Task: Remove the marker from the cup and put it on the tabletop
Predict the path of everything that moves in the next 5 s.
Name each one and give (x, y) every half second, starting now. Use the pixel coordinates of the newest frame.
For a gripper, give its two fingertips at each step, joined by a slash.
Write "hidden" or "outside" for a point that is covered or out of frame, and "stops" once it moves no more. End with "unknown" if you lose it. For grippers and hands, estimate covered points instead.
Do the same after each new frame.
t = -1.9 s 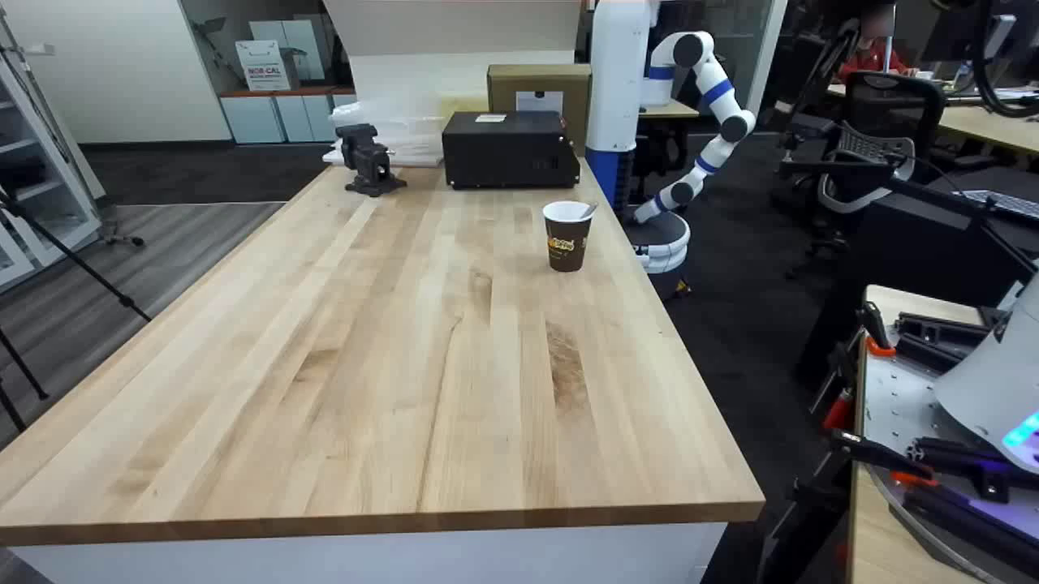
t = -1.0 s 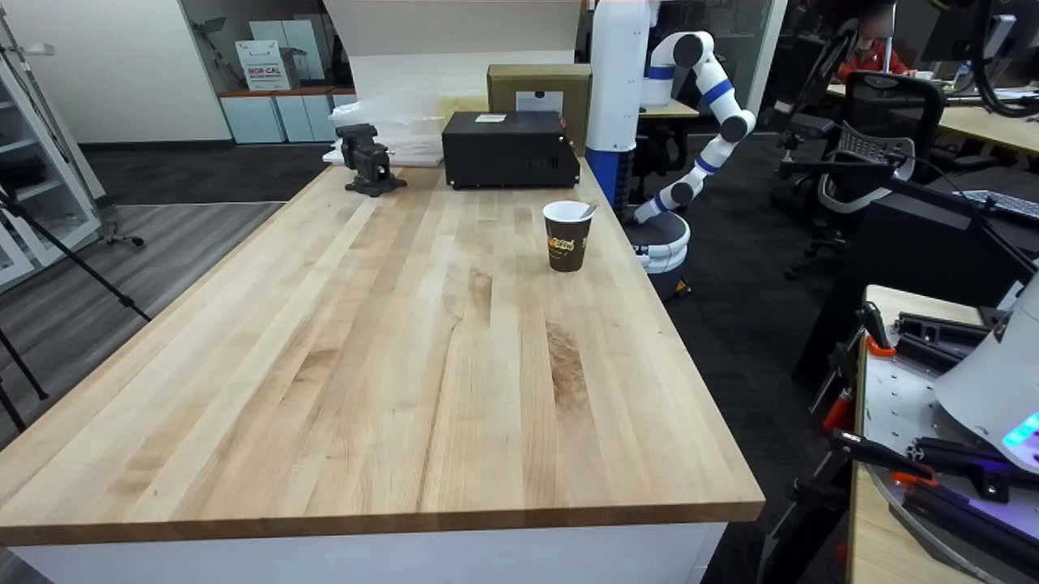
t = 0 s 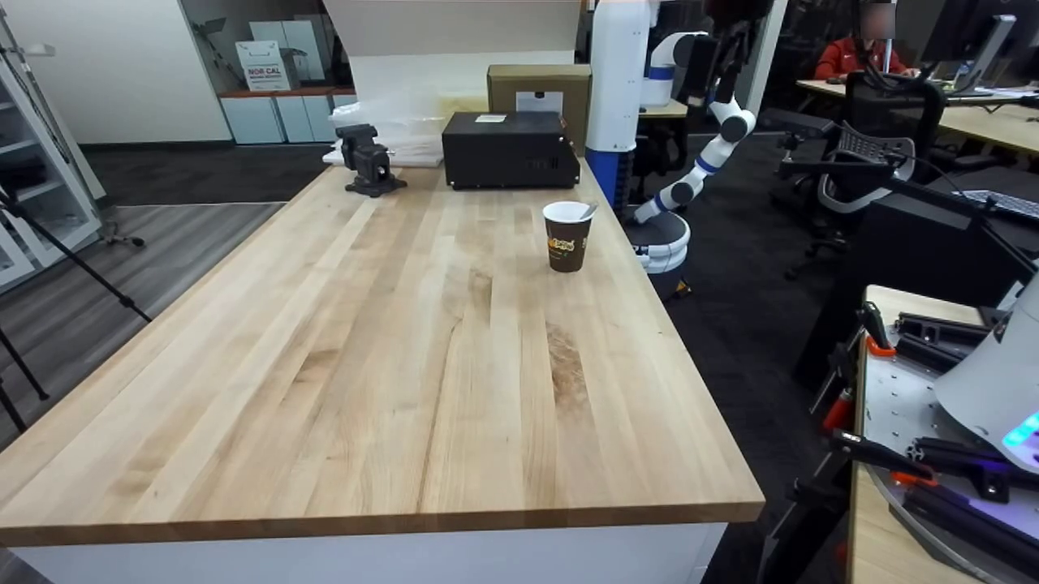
gripper: (720, 101)/(694, 122) (646, 113)/(625, 130) (623, 107)/(604, 121) (606, 108)/(587, 119) (587, 125)/(567, 138) (595, 146)/(575, 160) (608, 169)/(590, 185) (615, 193)/(597, 211) (611, 195)/(595, 212) (614, 201)/(599, 217) (618, 223)/(606, 238)

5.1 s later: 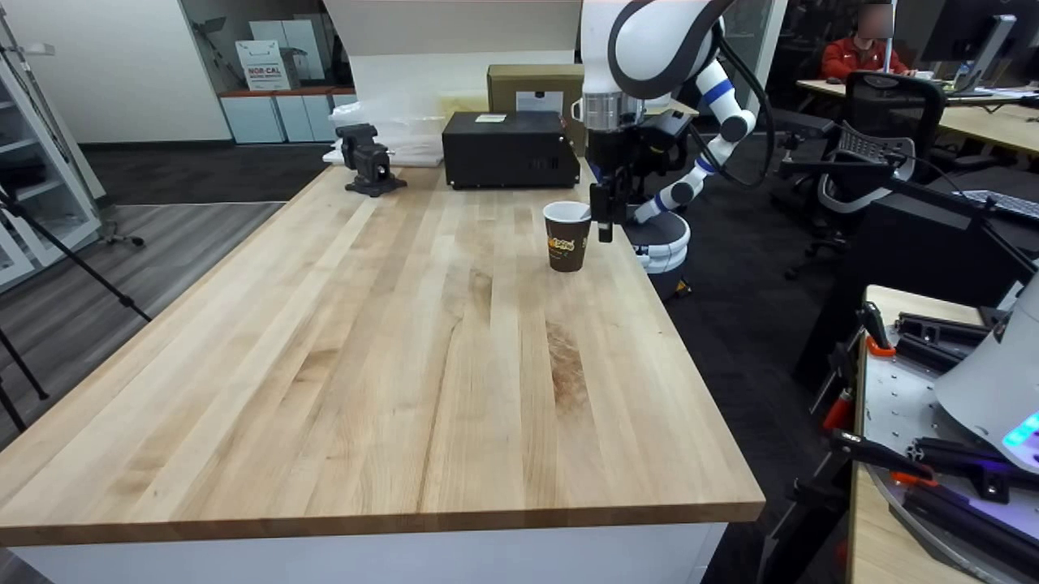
gripper: (618, 224)/(606, 240) (612, 207)/(597, 228) (597, 211)/(588, 223) (590, 209)/(585, 215) (590, 192)/(578, 209) (587, 191)/(578, 205) (592, 188)/(582, 203) (588, 182)/(571, 201) (586, 199)/(576, 210) (585, 207)/(580, 213) (584, 211)/(583, 213)

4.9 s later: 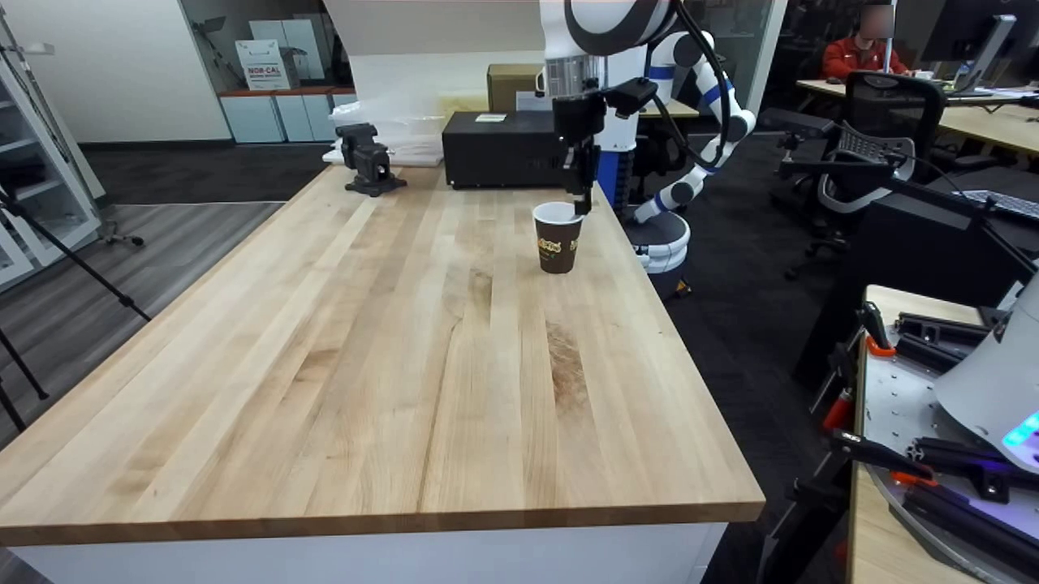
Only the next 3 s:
gray marker with black cap: (563, 237) (560, 223) (551, 206) (531, 182) (524, 221) (541, 281) (612, 367)
gripper: (584, 211)/(582, 213) (589, 206)/(587, 208) (577, 168)/(576, 171) (558, 146)/(556, 148) (554, 183)/(554, 186) (558, 224)/(559, 227) (568, 242)/(572, 246)

